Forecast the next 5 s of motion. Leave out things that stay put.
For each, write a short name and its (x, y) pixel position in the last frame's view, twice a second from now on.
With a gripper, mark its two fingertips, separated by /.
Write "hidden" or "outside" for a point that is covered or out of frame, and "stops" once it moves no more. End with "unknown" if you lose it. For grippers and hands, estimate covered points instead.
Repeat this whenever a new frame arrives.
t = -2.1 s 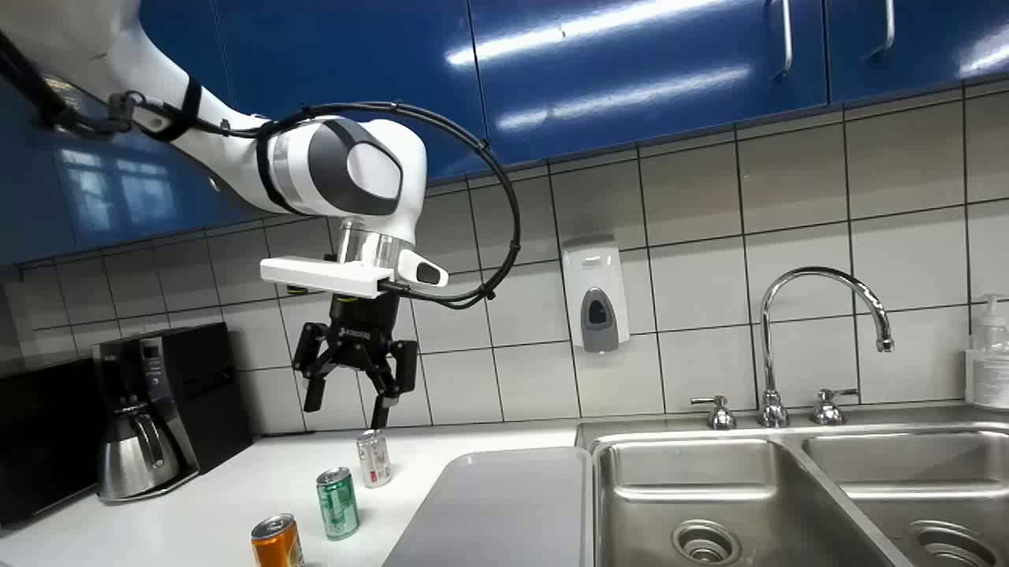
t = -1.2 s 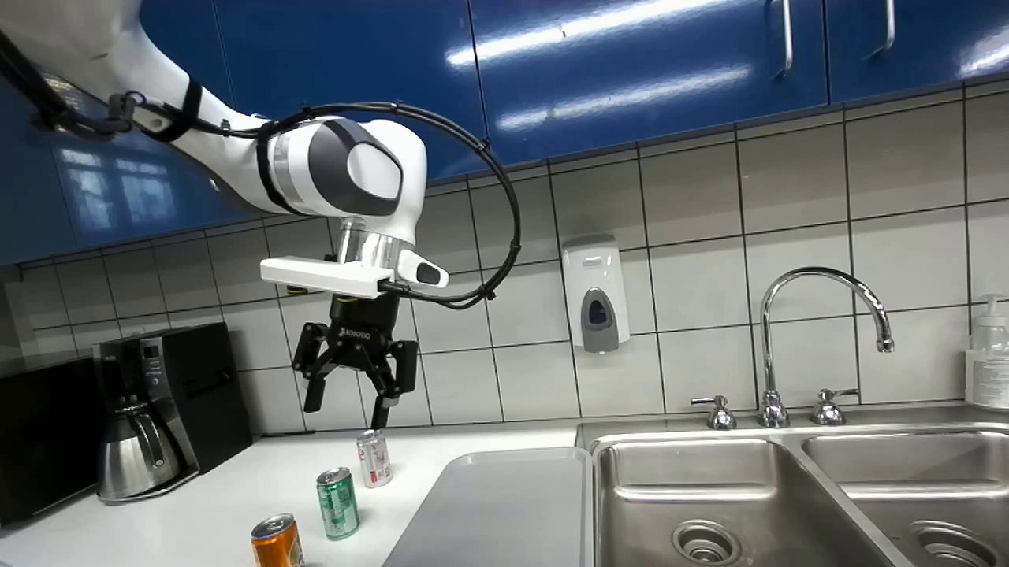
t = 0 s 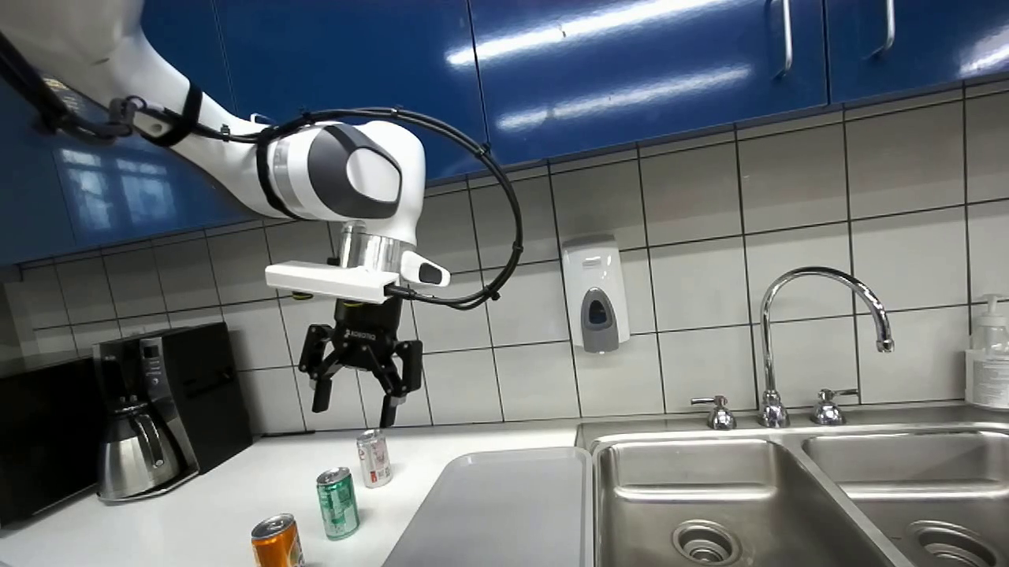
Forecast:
gripper: (388, 426)/(324, 414) (396, 429)/(333, 421) (413, 440)/(348, 438) (411, 437)/(347, 440) (387, 430)/(323, 438) (358, 435)/(294, 446) (353, 451)/(290, 464) (356, 457)/(297, 470) stops

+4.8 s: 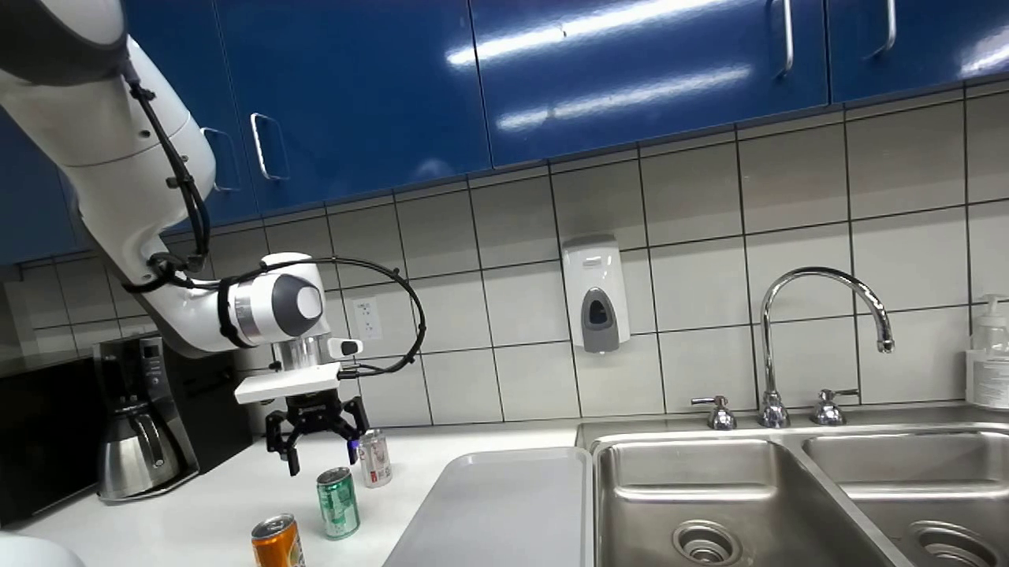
green soda can: (337, 502) (337, 502) (337, 502) (337, 502) (337, 502) (337, 502) (337, 502) (337, 502) (340, 501) (351, 495) (368, 485)
gripper: (353, 462)/(299, 474) (359, 467)/(304, 481) (365, 472)/(313, 487) (362, 471)/(312, 486) (359, 475)/(309, 490) (362, 479)/(312, 496) (363, 484)/(313, 501) (357, 492)/(323, 504) (359, 492)/(325, 504) (365, 485)/(331, 497) (380, 474)/(348, 484)

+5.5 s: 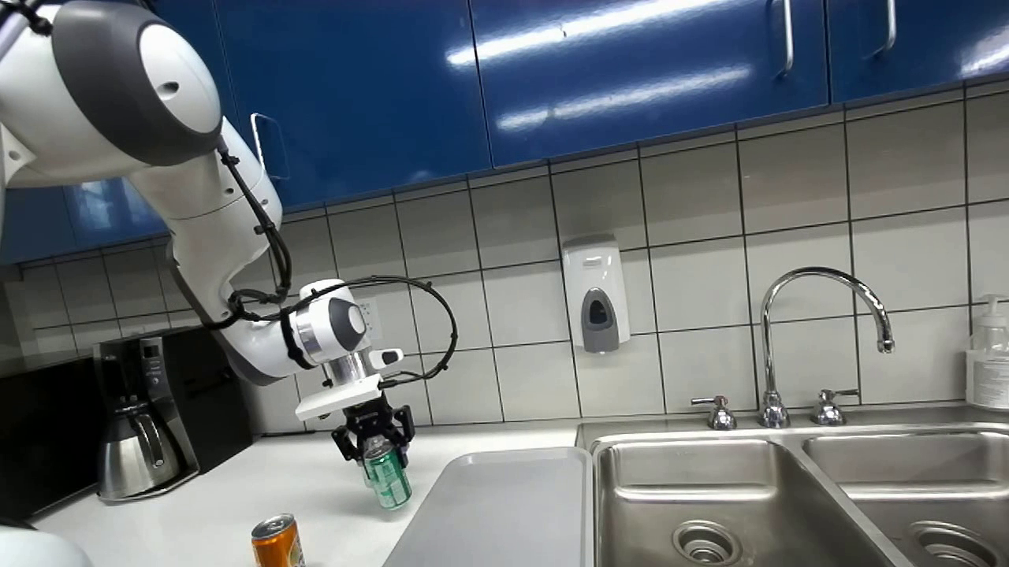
green soda can: (386, 474) (412, 472) (438, 473) (469, 478) (495, 487) (510, 494) (515, 496) stops
gripper: (405, 466)/(375, 476) (429, 464)/(400, 473) (454, 464)/(426, 471) (488, 469)/(460, 476) (514, 477)/(485, 482) (530, 486)/(501, 491) (536, 484)/(498, 490) (537, 478)/(494, 485) (538, 468)/(496, 473) (551, 459)/(511, 465) (557, 434)/(517, 442)

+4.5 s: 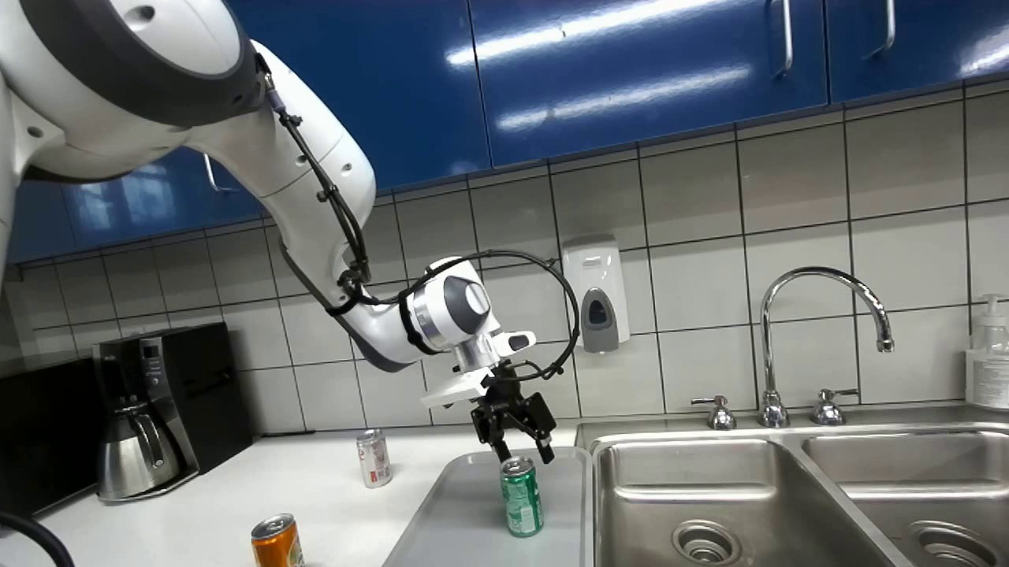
gripper: (550, 461)/(510, 466) (557, 436)/(517, 444) (536, 416)/(497, 425) (494, 416)/(453, 420) (495, 416)/(454, 421) (492, 415)/(452, 420) (474, 418)/(434, 423) (460, 408)/(421, 414) (435, 401)/(395, 405) (418, 397)/(378, 403) (404, 408)/(364, 416)

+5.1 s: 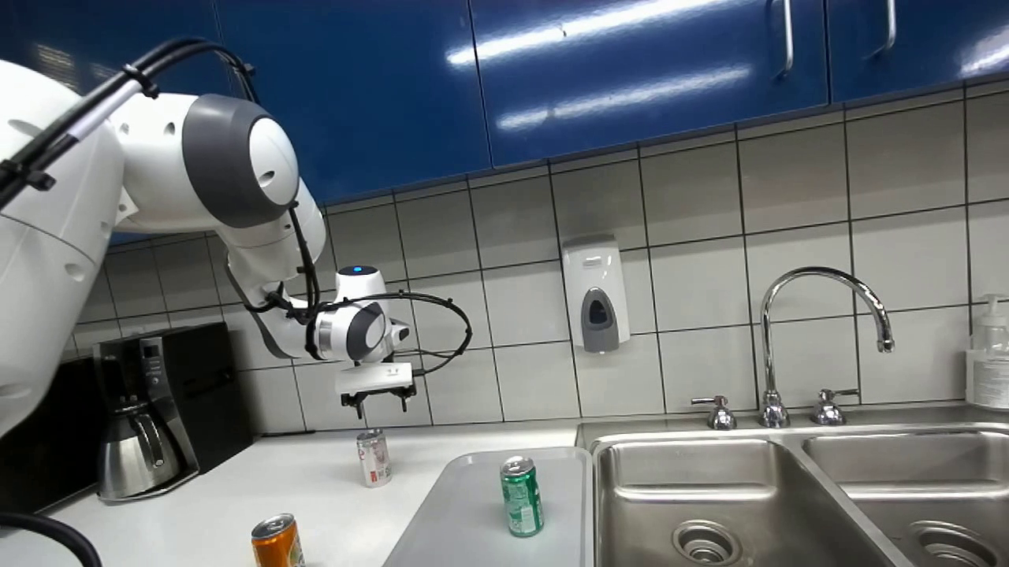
silver soda can: (374, 458) (374, 458) (374, 458) (374, 458) (374, 458) (374, 457) (375, 454) (375, 449) (377, 434) (386, 430) (402, 430)
gripper: (403, 409)/(363, 417) (396, 412)/(356, 422) (389, 424)/(349, 435) (389, 437)/(348, 448) (391, 442)/(349, 455) (385, 450)/(357, 458) (386, 450)/(358, 458) (390, 442)/(362, 450) (389, 425)/(362, 434) (398, 423)/(371, 432) (414, 423)/(386, 432)

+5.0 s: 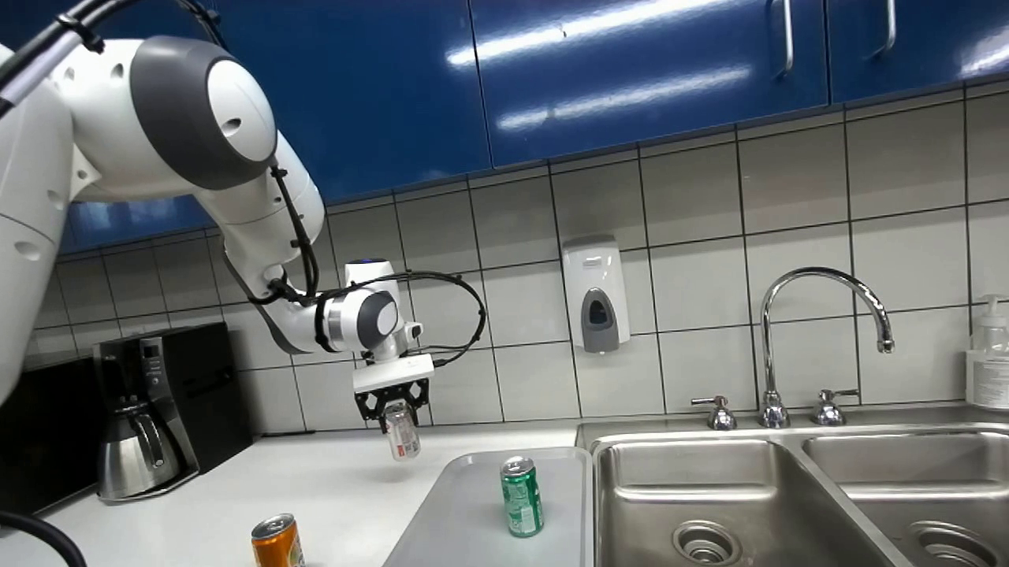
silver soda can: (402, 430) (421, 433) (437, 442) (452, 452) (465, 460) stops
gripper: (414, 423)/(386, 432) (435, 425)/(406, 434) (459, 431)/(430, 440) (478, 441)/(448, 449) (481, 453)/(452, 460) (489, 445)/(449, 456) (491, 436)/(448, 447) (487, 419)/(445, 432) (471, 400)/(430, 411) (437, 389)/(395, 400) (423, 389)/(381, 401)

